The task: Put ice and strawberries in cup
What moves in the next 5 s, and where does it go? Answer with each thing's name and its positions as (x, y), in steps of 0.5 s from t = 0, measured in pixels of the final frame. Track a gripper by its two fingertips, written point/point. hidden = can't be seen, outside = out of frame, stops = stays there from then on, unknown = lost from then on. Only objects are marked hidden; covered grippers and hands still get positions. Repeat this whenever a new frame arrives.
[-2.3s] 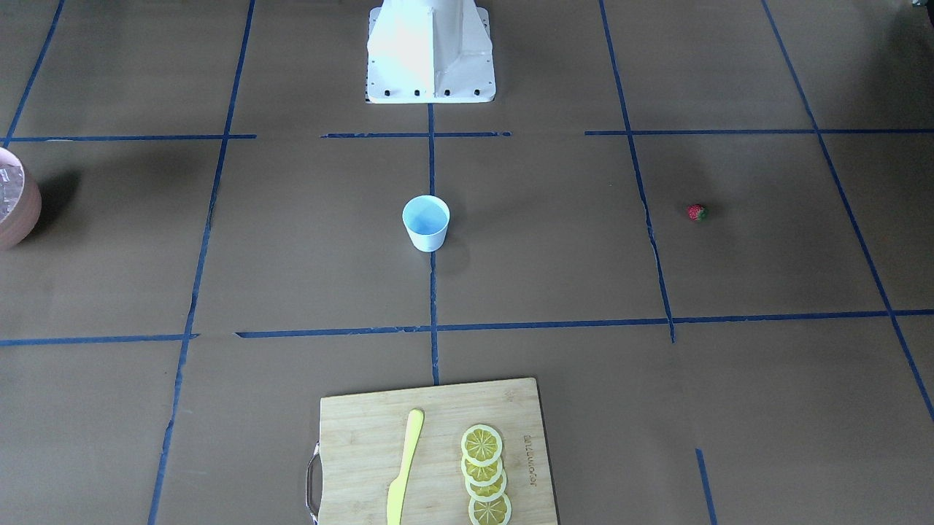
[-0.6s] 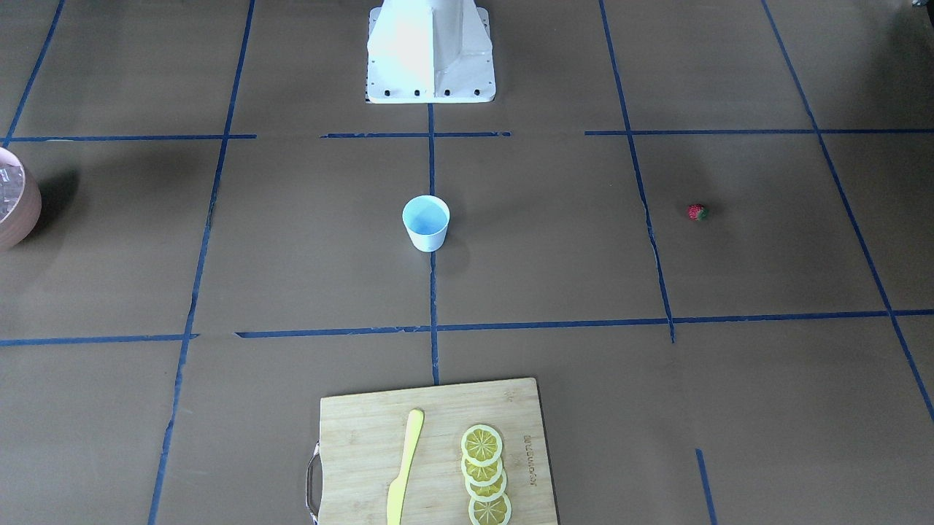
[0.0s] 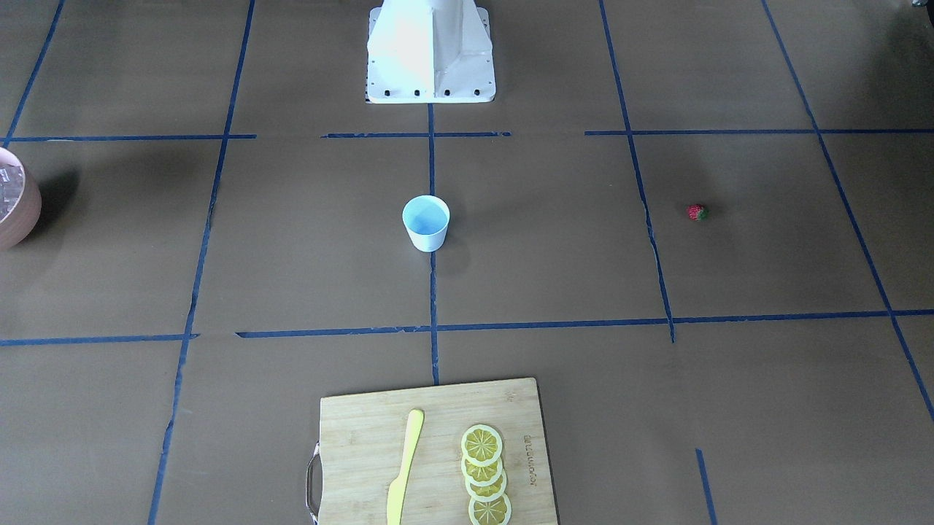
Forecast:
clear ice cube: hidden hidden hidden hidden hidden (32, 211) hidden hidden (427, 204) (427, 212) (426, 220)
left gripper: outside outside outside outside outside (77, 212)/(100, 208) (247, 200)/(266, 198) (375, 195)/(392, 194) (419, 201)/(437, 201) (417, 207)/(439, 207) (414, 212)/(440, 212)

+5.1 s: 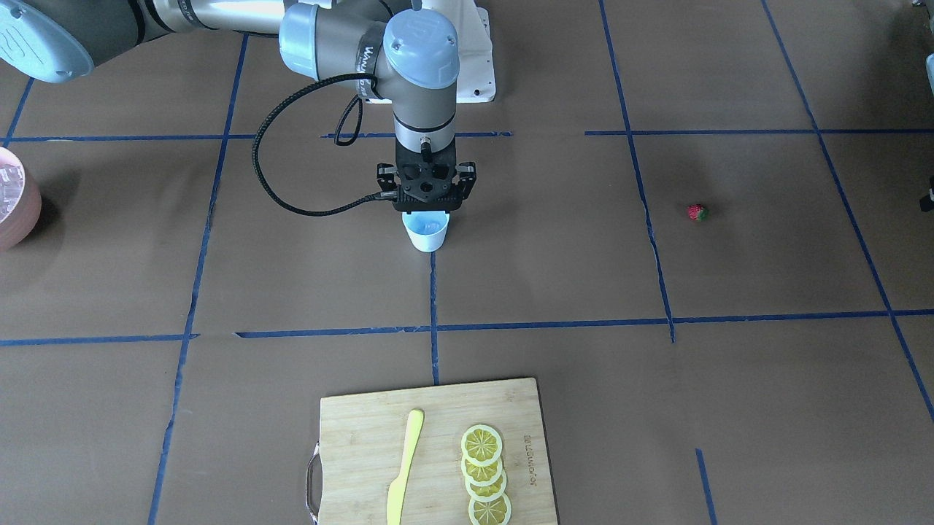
left gripper: (413, 213)/(441, 213) (347, 199)/(396, 199) (277, 186)/(346, 186) (155, 171)/(226, 170) (43, 160)/(110, 157) (0, 163)/(16, 160) outside outside outside outside outside

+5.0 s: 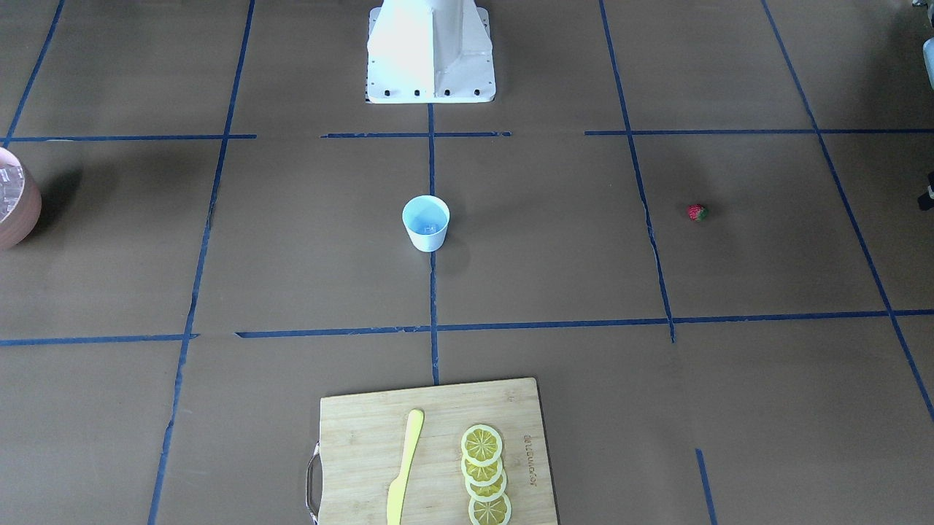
clear ice cube: hidden hidden hidden hidden hidden hidden hidden (38, 165) (105, 172) (225, 186) (345, 199)
left gripper: outside outside outside outside outside outside outside (26, 165)/(51, 163) (94, 173)/(118, 171) (215, 187)/(236, 184) (336, 201)/(355, 197)

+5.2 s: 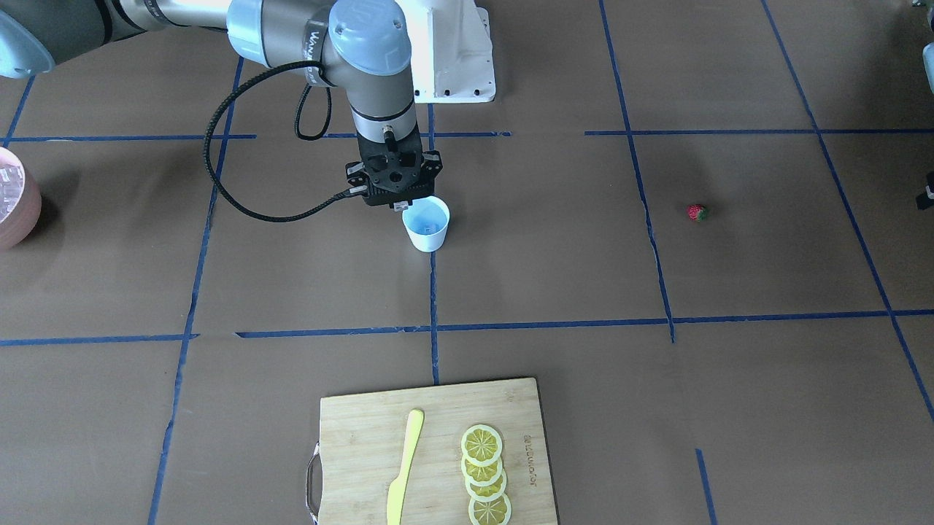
clear ice cube: (401, 206) (413, 207) (424, 209) (429, 209) hidden hidden hidden hidden hidden hidden hidden
left gripper: (393, 207)/(410, 203) (404, 209)/(421, 204) (415, 210)/(432, 206) (420, 210)/(438, 206) (403, 209)/(450, 201) (348, 197)/(411, 187) (268, 177)/(337, 167) (176, 166)/(230, 156) (79, 158)/(106, 150) (0, 152)/(4, 144) outside

